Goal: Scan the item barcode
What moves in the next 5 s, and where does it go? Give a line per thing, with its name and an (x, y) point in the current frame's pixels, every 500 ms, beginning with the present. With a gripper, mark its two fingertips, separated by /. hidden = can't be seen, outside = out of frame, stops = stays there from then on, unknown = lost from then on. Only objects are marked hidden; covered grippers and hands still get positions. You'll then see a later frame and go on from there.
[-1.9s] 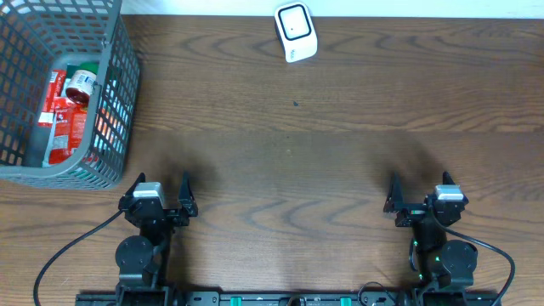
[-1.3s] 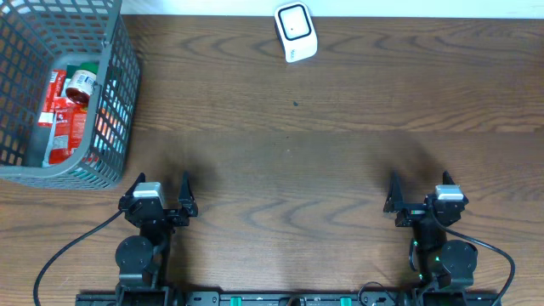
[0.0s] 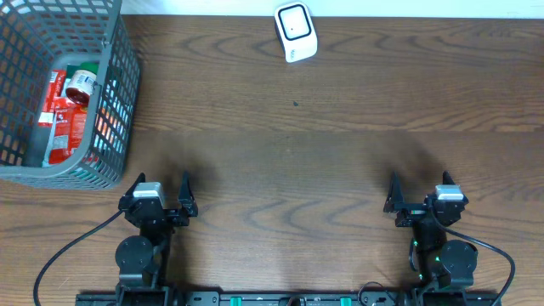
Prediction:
robot's left gripper: (144, 174)/(184, 173) (144, 174)/(184, 174) (153, 178)/(190, 177) (151, 195)/(189, 192) (141, 183)/(183, 177) (105, 90)/(157, 81) outside/(47, 70) (6, 108)/(45, 84) (42, 115)/(76, 91) (54, 118)/(87, 96) (65, 123)/(97, 102)

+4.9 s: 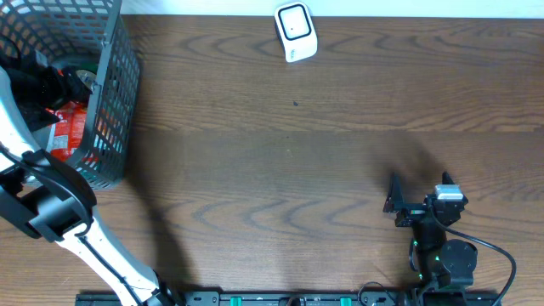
small orange and white packet: (105, 126) (105, 126) (104, 126) (68, 89) (59, 64) (153, 94) (219, 142) (229, 149) (233, 154) (229, 156) (226, 156)
robot's left gripper: (61, 119)/(94, 98) (80, 136)/(110, 116) (93, 130)/(104, 123) (60, 95)/(70, 89) (31, 67)/(43, 58) (145, 90)/(159, 86) (213, 136)/(225, 137) (219, 144)/(229, 145) (224, 143)/(238, 145) (220, 144)/(242, 148) (205, 145)/(228, 145)

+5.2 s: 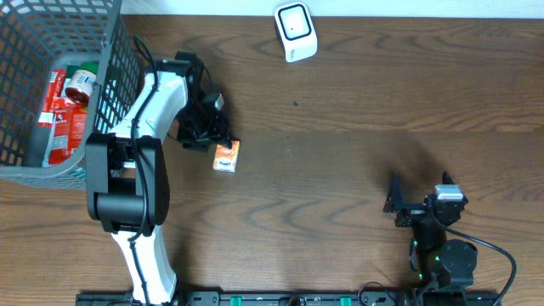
robot's left gripper: (208, 148)/(229, 148) (215, 159)/(234, 159) (221, 161)/(228, 161) (204, 146)/(211, 147) (200, 148)/(206, 148) (197, 157)/(208, 159) (195, 158)/(213, 160) (202, 158)/(220, 160) (203, 158)/(216, 160) (211, 156)/(222, 160) (212, 158)/(226, 162)

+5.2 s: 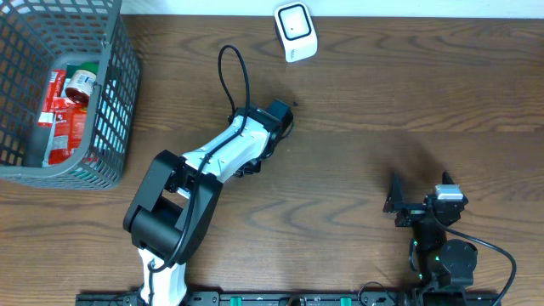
robot's left gripper: (214, 159)/(229, 164) (219, 160)/(220, 160) (217, 153)/(218, 154) (211, 139)/(212, 140) (209, 140)/(214, 146) (208, 142)/(217, 151) (199, 122)/(230, 132) (176, 136)/(209, 139) (197, 135)/(227, 143) (203, 142)/(220, 147) (204, 143)/(223, 148)

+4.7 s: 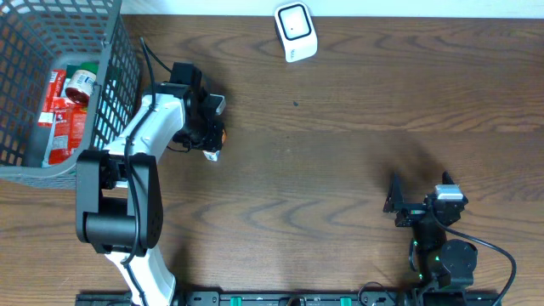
small orange and white packet: (215, 144) (216, 146) (220, 144) hidden hidden hidden (253, 146) stops
robot's left gripper: (207, 144)/(218, 147) (205, 144)/(222, 148) (214, 151)/(220, 152) (245, 143)/(252, 142) (249, 154)/(258, 154) (237, 155)/(268, 155) (212, 120)/(247, 120) (99, 77)/(143, 63) (4, 57)/(51, 34) (44, 78)/(84, 66) (62, 89)/(99, 79)

